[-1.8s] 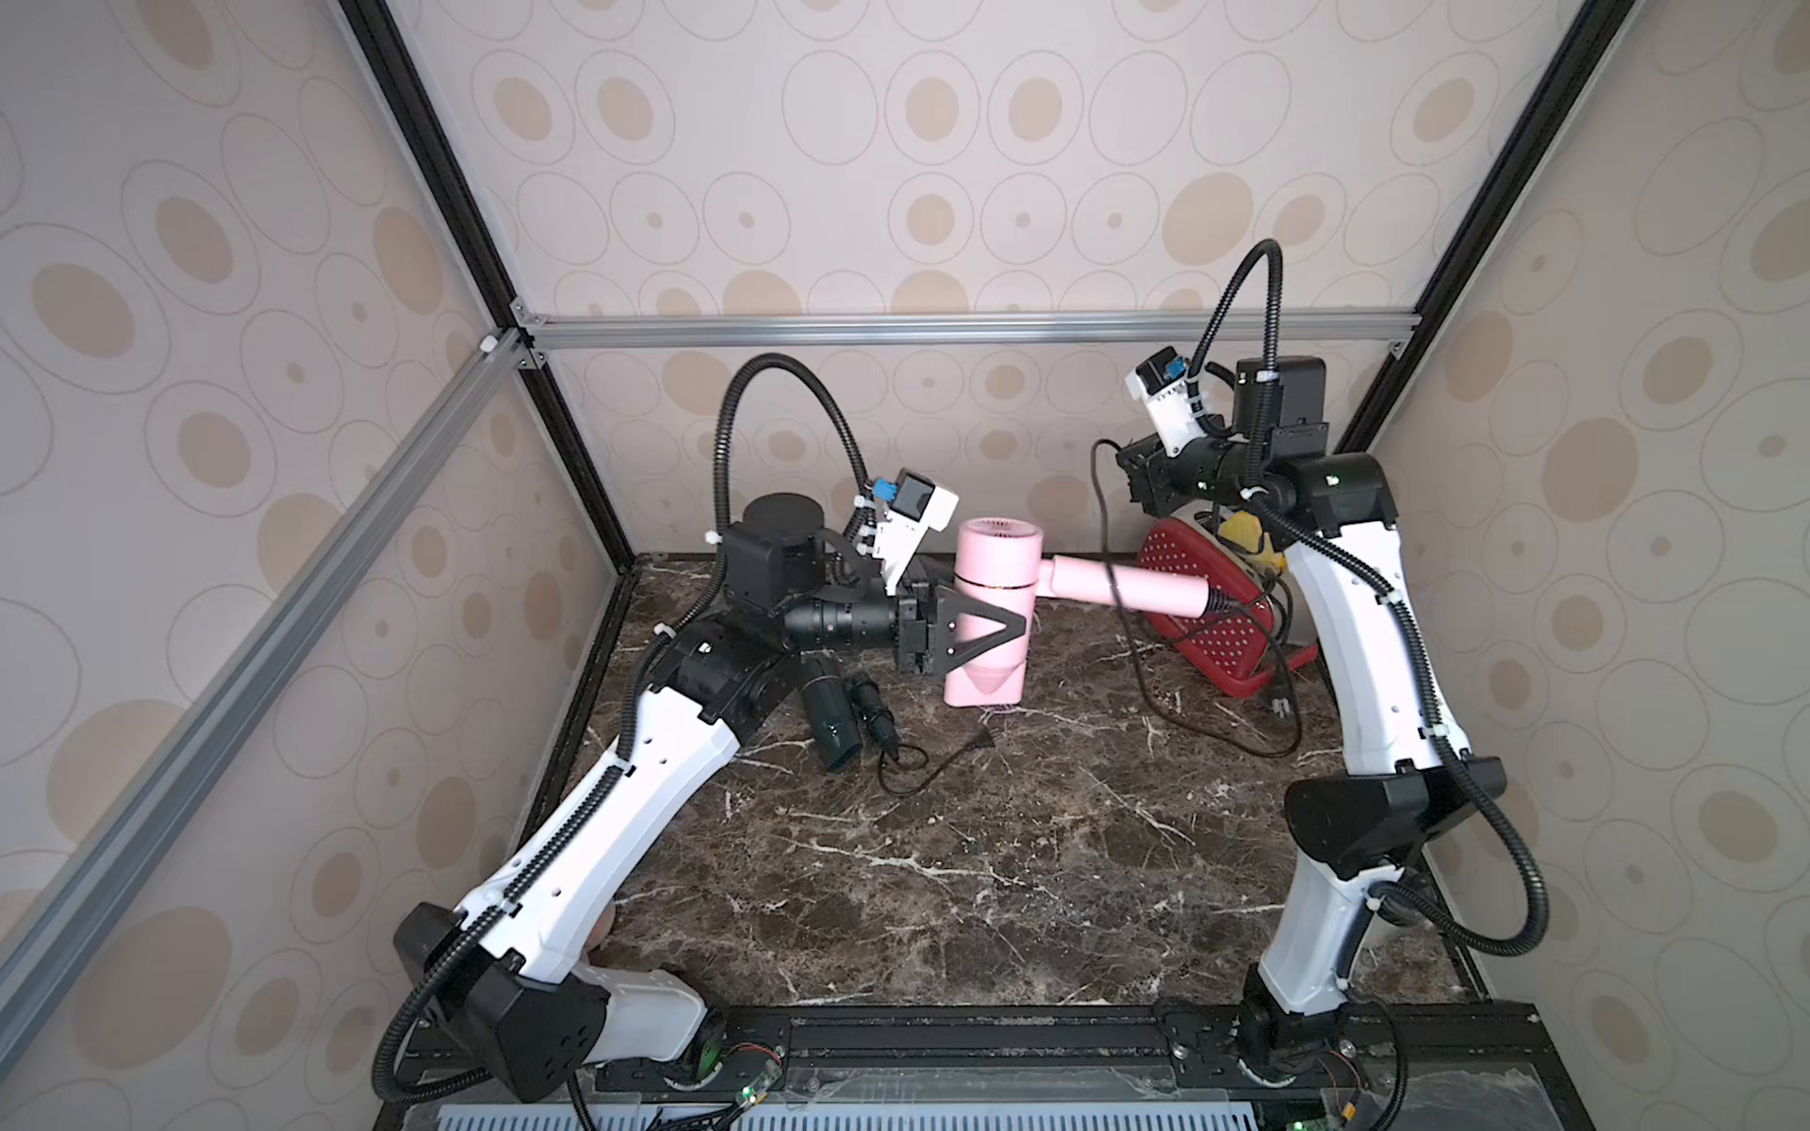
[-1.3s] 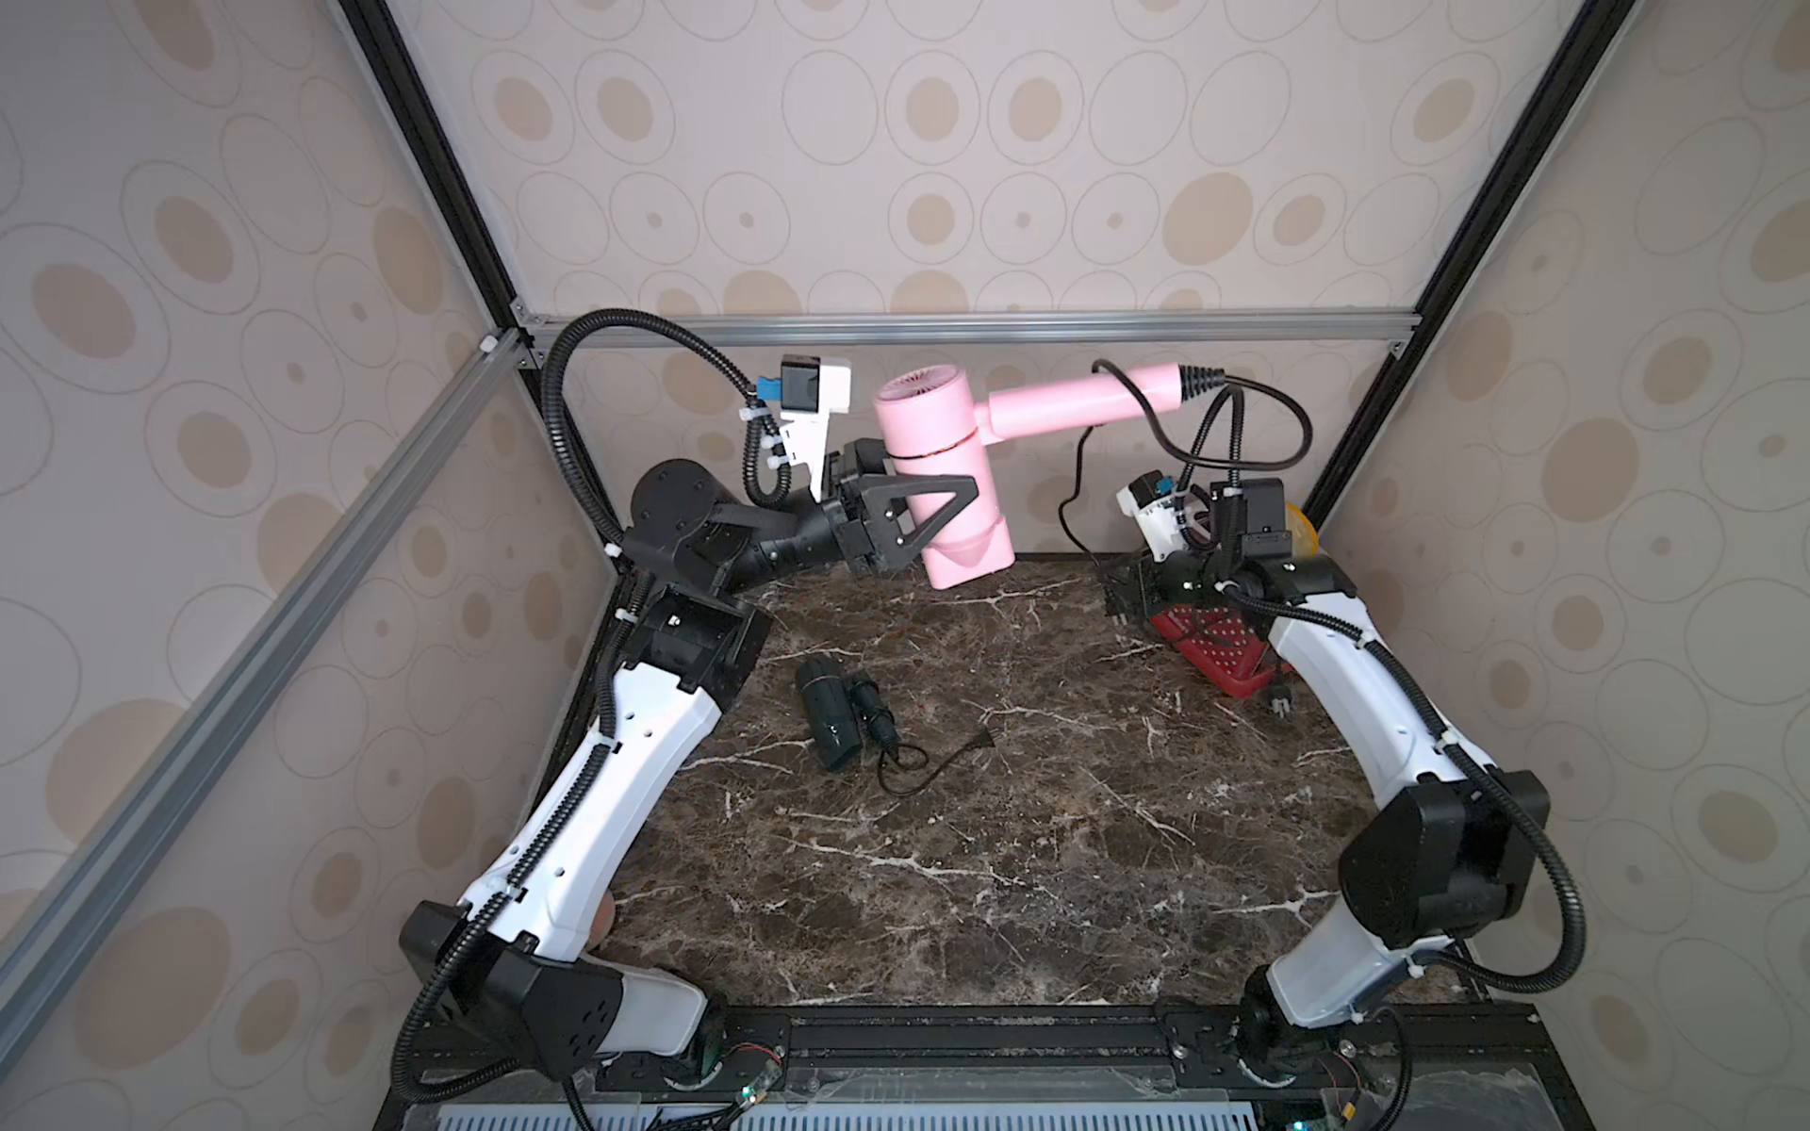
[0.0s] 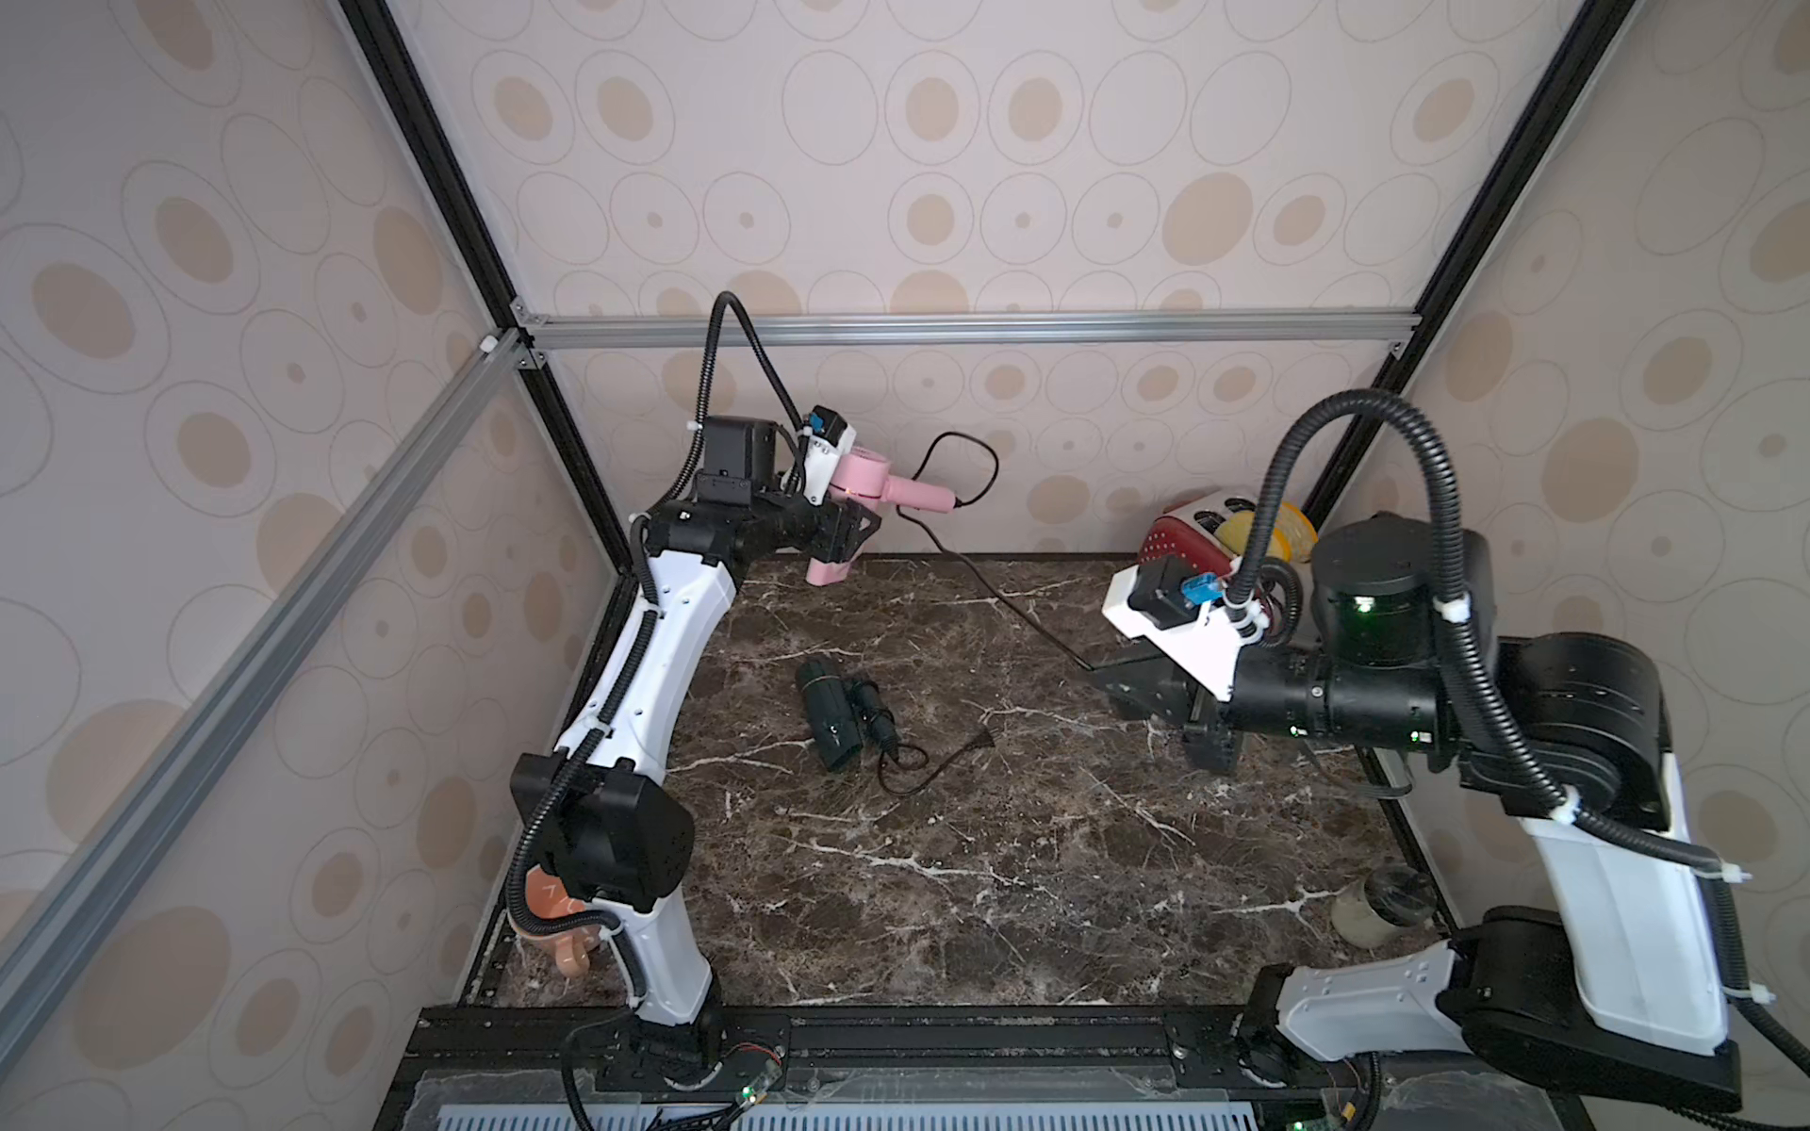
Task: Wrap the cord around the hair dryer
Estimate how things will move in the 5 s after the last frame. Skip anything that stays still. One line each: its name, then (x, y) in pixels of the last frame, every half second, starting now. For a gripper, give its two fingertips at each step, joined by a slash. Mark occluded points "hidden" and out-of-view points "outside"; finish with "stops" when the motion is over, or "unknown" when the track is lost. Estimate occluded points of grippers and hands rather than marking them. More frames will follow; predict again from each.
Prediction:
pink hair dryer: (868, 506) (854, 605) (1001, 662) (987, 490) (908, 385) (825, 479) (852, 581) (1076, 607) (991, 459) (869, 371) (916, 564)
black power cord with plug: (990, 557) (1035, 551) (1097, 503) (1109, 456) (1007, 473) (1004, 562) (1044, 559) (1171, 550) (1085, 496) (1000, 486) (1055, 543)
left gripper: (879, 520)/(846, 512) (865, 616)/(834, 602) (1004, 681)/(978, 650) (973, 526)/(948, 497) (917, 418)/(877, 410) (841, 496)/(804, 488) (859, 593)/(826, 577) (1052, 624)/(1033, 584) (981, 487)/(949, 464) (879, 396)/(837, 388) (920, 579)/(890, 556)
right gripper: (1089, 676)/(1095, 664) (1123, 554)/(1131, 543) (1202, 356)/(1210, 348) (1136, 547)/(1142, 536) (1090, 685)/(1099, 674) (1153, 696)/(1159, 685) (1237, 558)/(1243, 547) (1179, 447)/(1187, 436) (1128, 558)/(1135, 547) (1112, 674)/(1118, 663) (1184, 531)/(1192, 520)

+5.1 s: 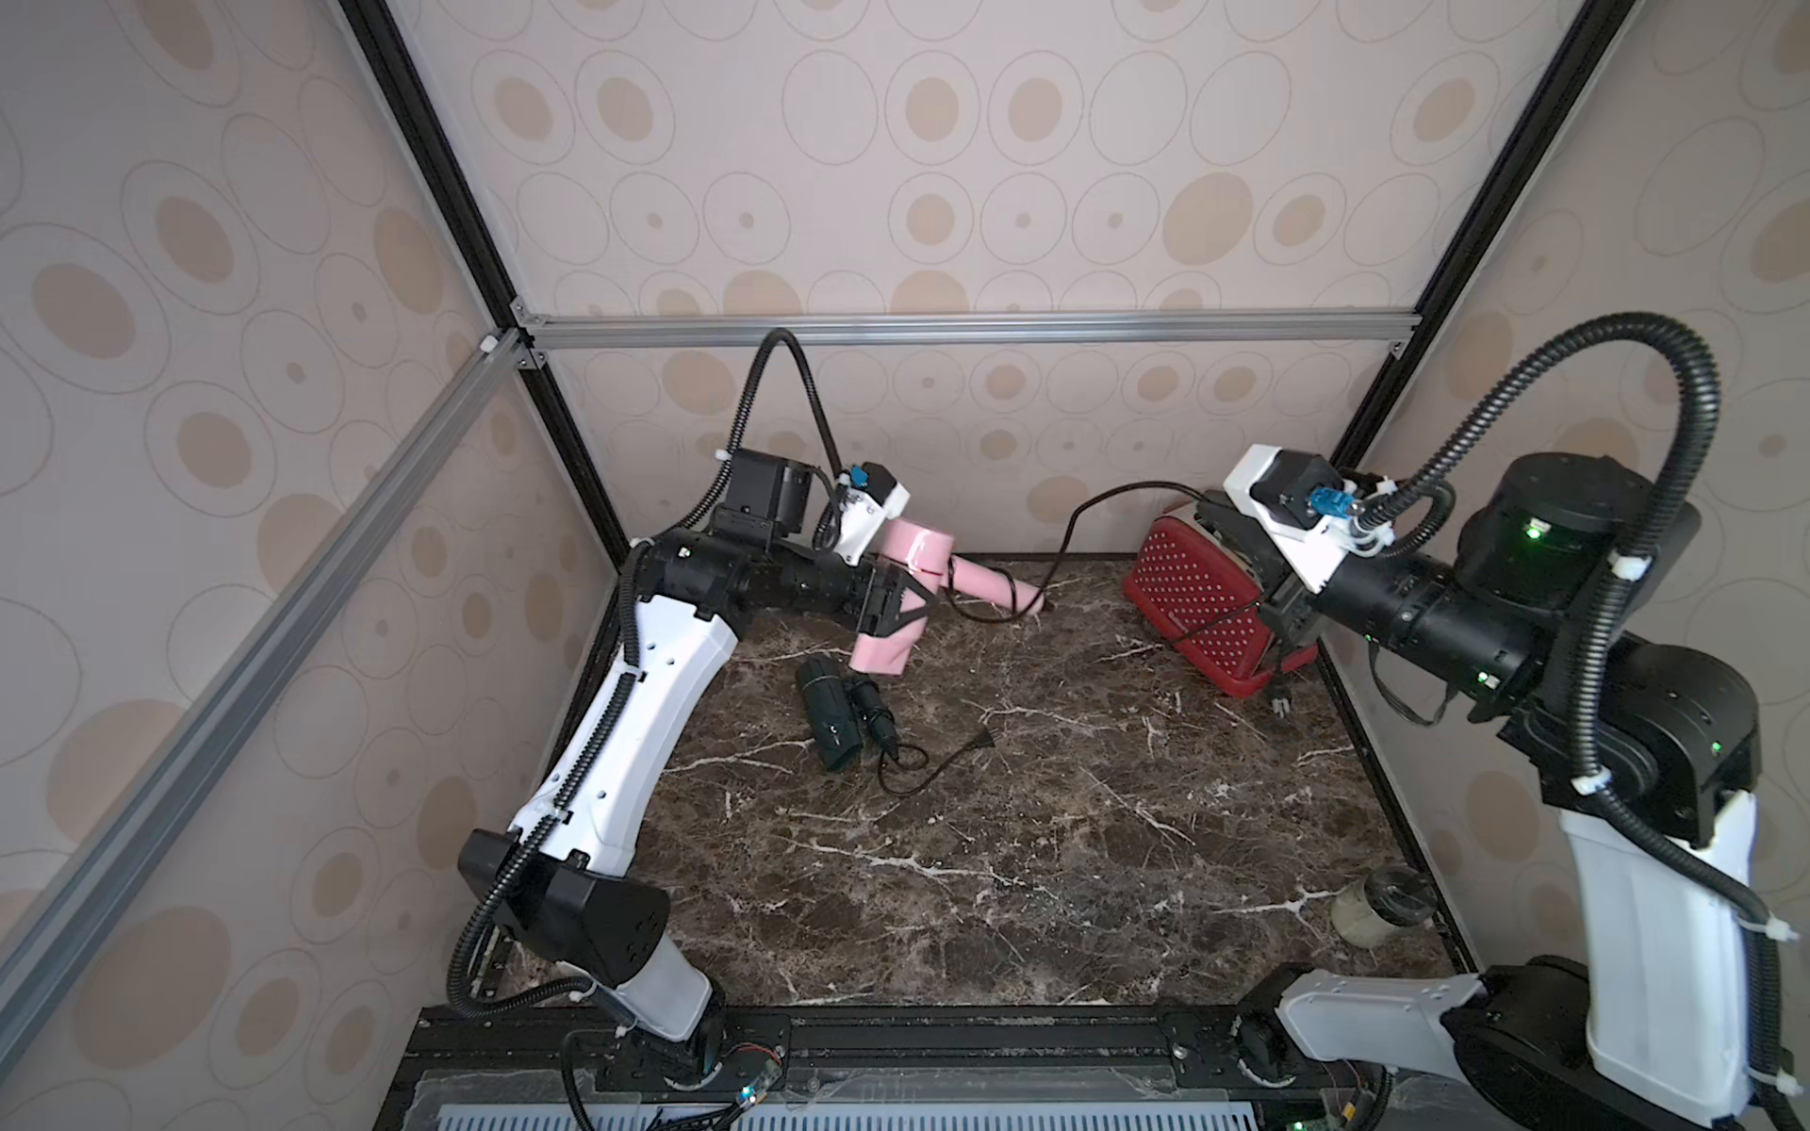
pink hair dryer: (925, 591) (1038, 582) (1023, 453) (1019, 443) (989, 544) (1005, 549) (1029, 537) (1041, 503) (1049, 500) (1029, 461) (1046, 447)
black power cord with plug: (1063, 549) (1145, 540) (1113, 433) (1082, 460) (1068, 547) (1092, 538) (1123, 512) (1140, 492) (1154, 481) (1128, 433) (1128, 450)
left gripper: (928, 605)/(899, 580) (1013, 605)/(993, 563) (1002, 473)/(978, 448) (1016, 458)/(990, 435) (989, 566)/(961, 538) (997, 568)/(973, 538) (1013, 551)/(993, 520) (1024, 520)/(1004, 492) (1029, 517)/(1010, 492) (1015, 478)/(993, 461) (1035, 469)/(1010, 441)
right gripper: (1194, 509)/(1202, 498) (1162, 413)/(1171, 402) (1103, 542)/(1108, 531) (1019, 643)/(1027, 632) (1097, 617)/(1106, 605) (1119, 578)/(1127, 567) (1128, 540)/(1134, 529) (1117, 537)/(1123, 526) (1151, 509)/(1157, 498) (1126, 498)/(1134, 486) (1097, 546)/(1103, 532)

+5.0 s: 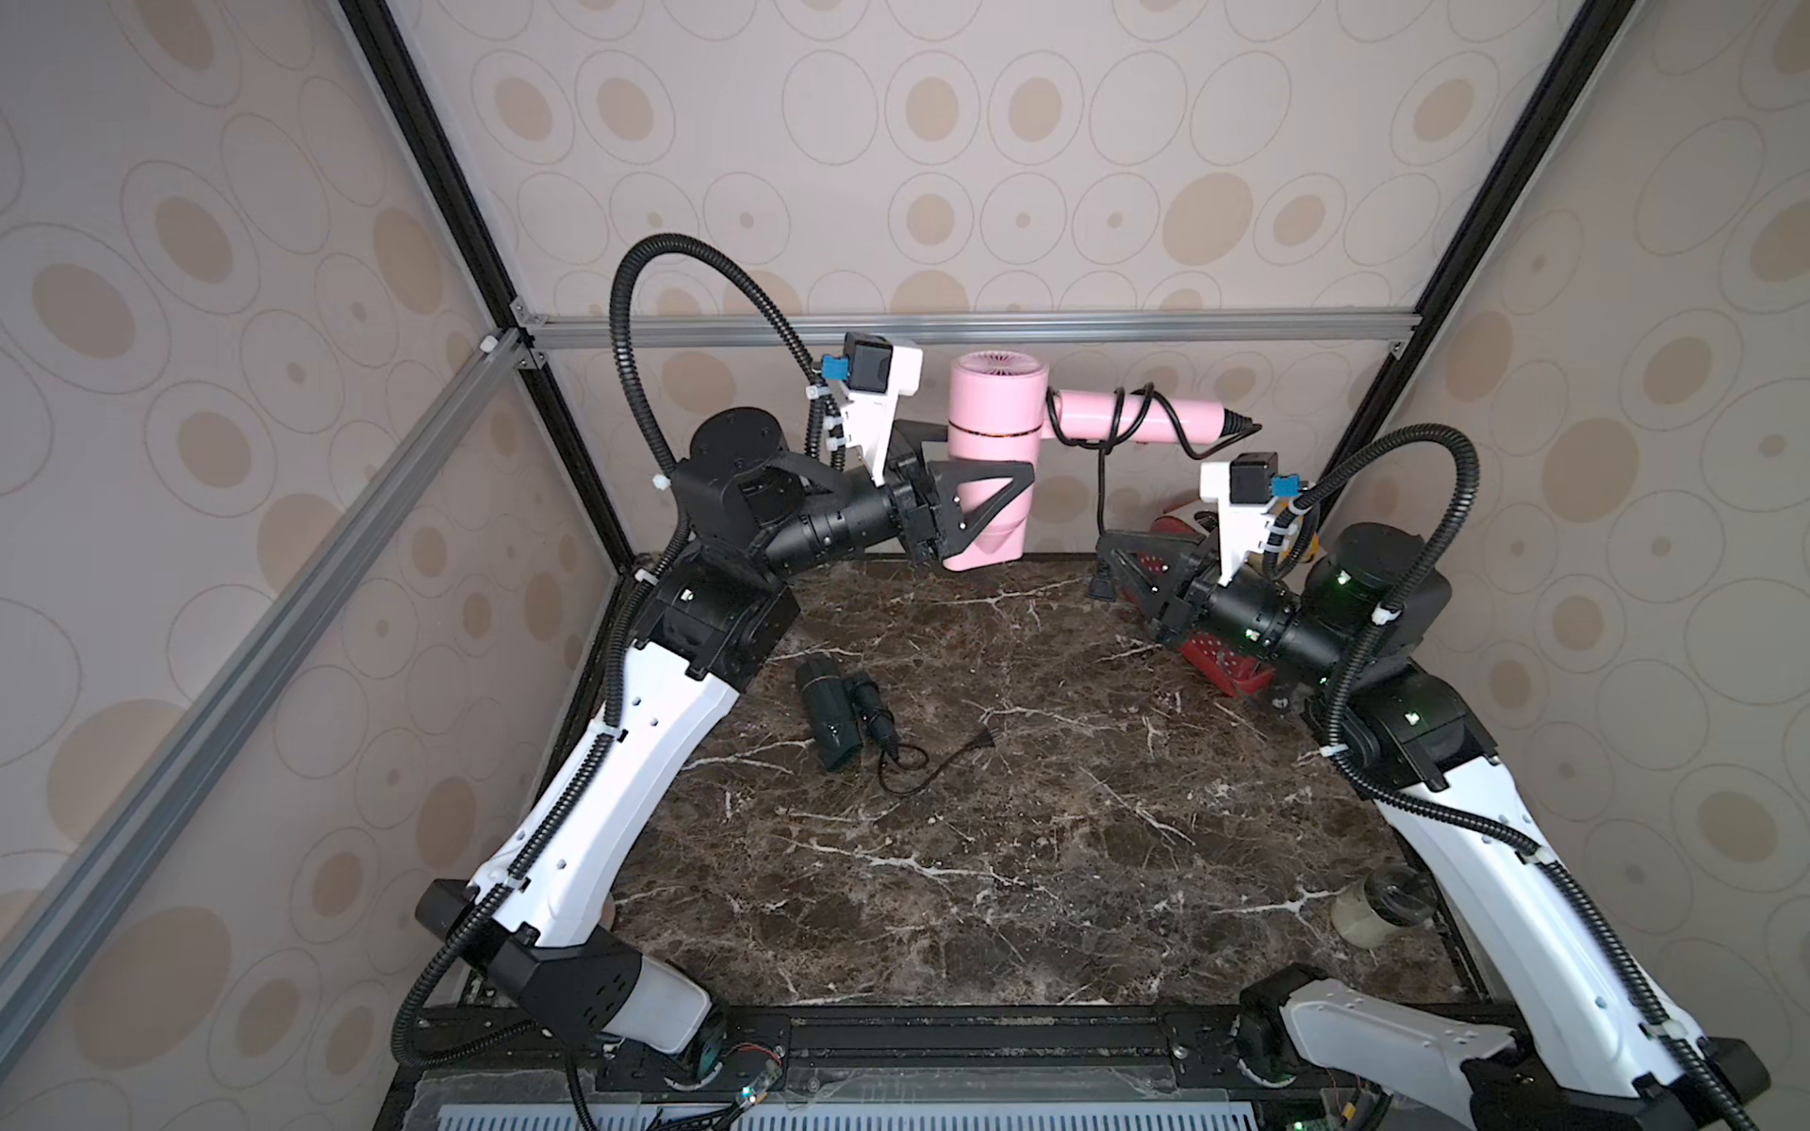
pink hair dryer: (1046, 447) (1055, 441) (1072, 433) (1071, 459) (1060, 512) (1059, 528) (1056, 520) (1073, 500) (1077, 458) (1081, 421) (1076, 438)
black power cord with plug: (1128, 450) (1137, 424) (1149, 424) (1147, 453) (1137, 516) (1135, 535) (1130, 536) (1136, 521) (1132, 469) (1135, 428) (1128, 446)
left gripper: (1035, 469)/(1010, 441) (1041, 467)/(1018, 433) (1056, 463)/(1030, 423) (1058, 483)/(1032, 443) (1051, 531)/(1029, 492) (1049, 544)/(1029, 507) (1054, 534)/(1034, 498) (1076, 510)/(1053, 478) (1082, 457)/(1054, 438) (1089, 415)/(1057, 402) (1101, 425)/(1060, 411)
right gripper: (1097, 546)/(1103, 532) (1095, 551)/(1106, 534) (1118, 576)/(1146, 543) (1185, 617)/(1225, 568) (1184, 582)/(1226, 542) (1146, 572)/(1188, 539) (1138, 564)/(1181, 534) (1139, 551)/(1181, 528) (1121, 504)/(1163, 496) (1111, 465)/(1158, 465) (1103, 477)/(1150, 476)

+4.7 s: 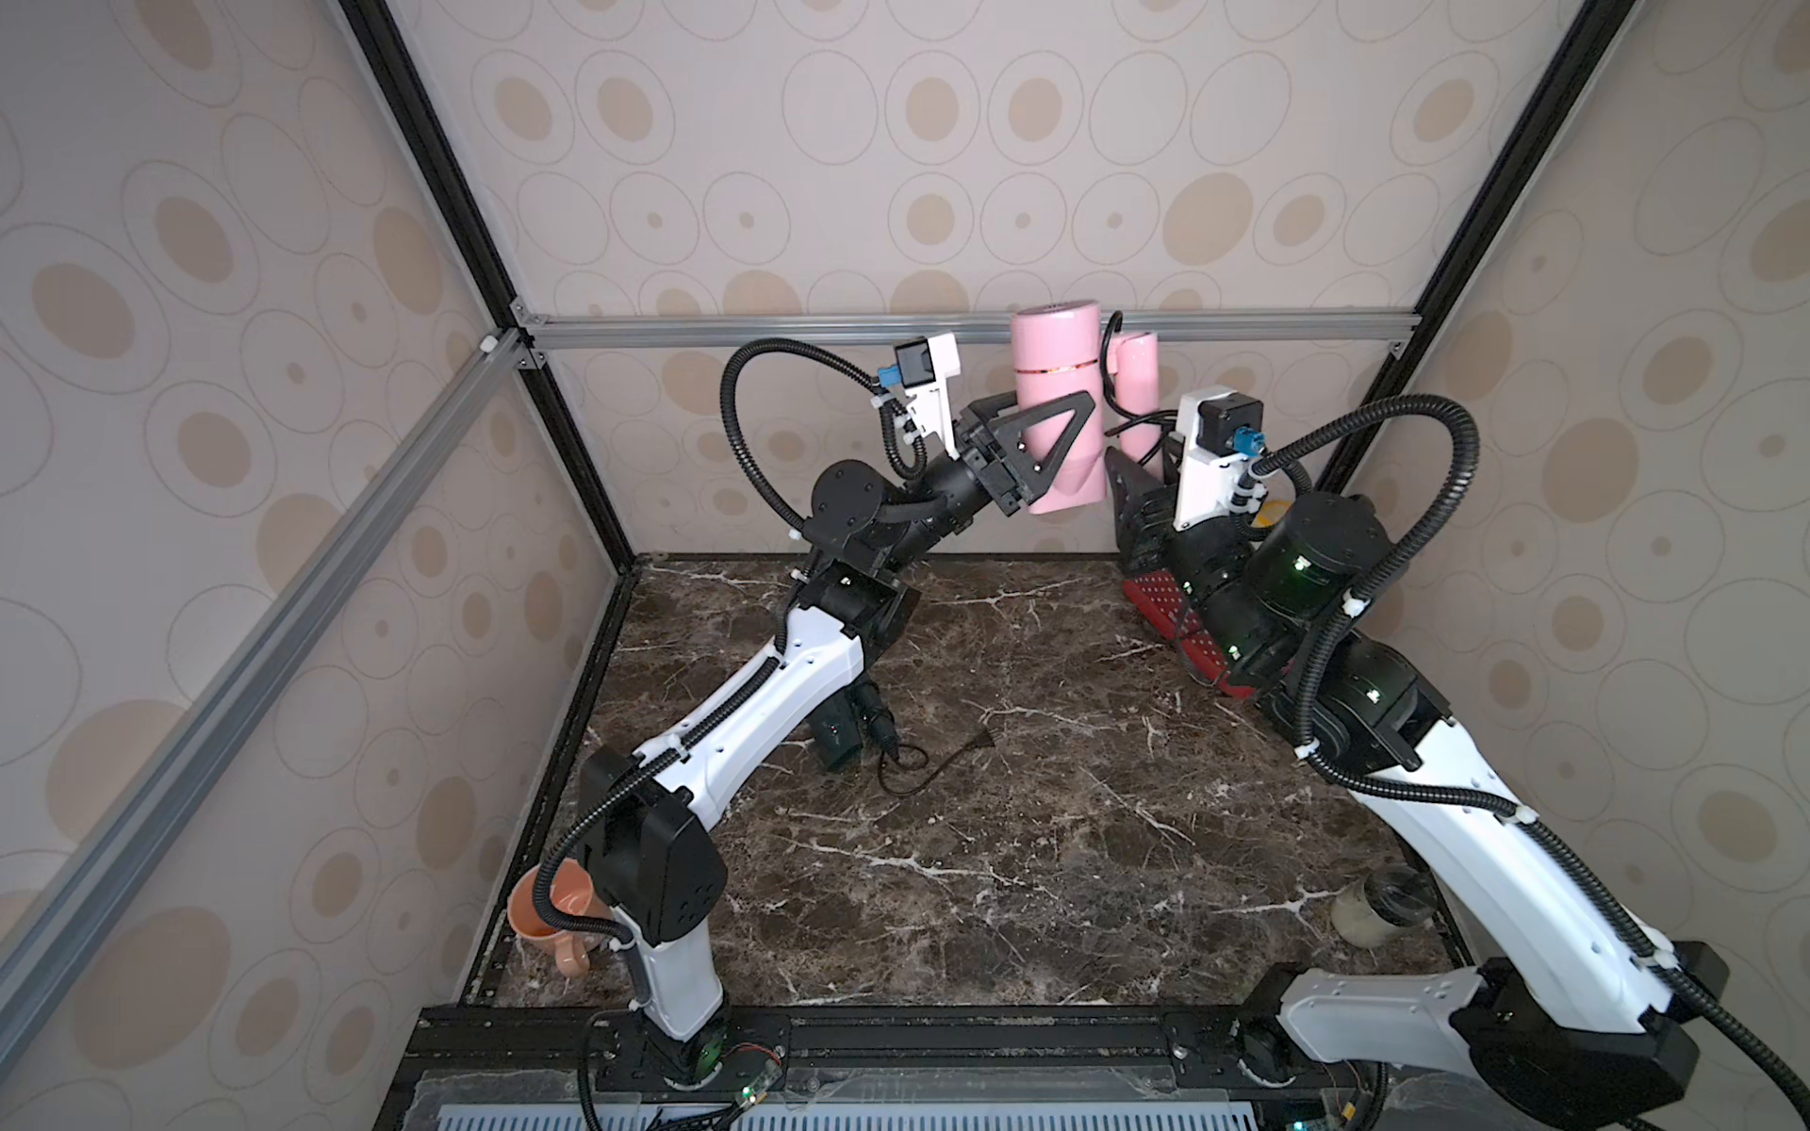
pink hair dryer: (1083, 407) (1071, 459) (1052, 524) (1013, 642) (1088, 664) (1164, 686) (1182, 692) stops
black power cord with plug: (1137, 413) (1123, 468) (1103, 530) (1060, 622) (1118, 699) (1176, 776) (1188, 789) stops
left gripper: (1092, 399)/(1058, 387) (1107, 443)/(1061, 427) (1105, 489)/(1048, 472) (1029, 543)/(973, 543) (1005, 570)/(955, 571) (981, 597)/(937, 599) (906, 658)/(873, 649) (818, 727)/(798, 704) (779, 746)/(778, 716) stops
right gripper: (1109, 450)/(1157, 452) (1099, 495)/(1146, 492) (1084, 550)/(1127, 541) (1044, 642)/(1080, 628) (1092, 657)/(1128, 646) (1141, 673)/(1176, 664) (1165, 692)/(1191, 680) (1182, 711)/(1198, 695) (1171, 740)/(1182, 715) (1159, 738)/(1171, 710) (1154, 738)/(1168, 710)

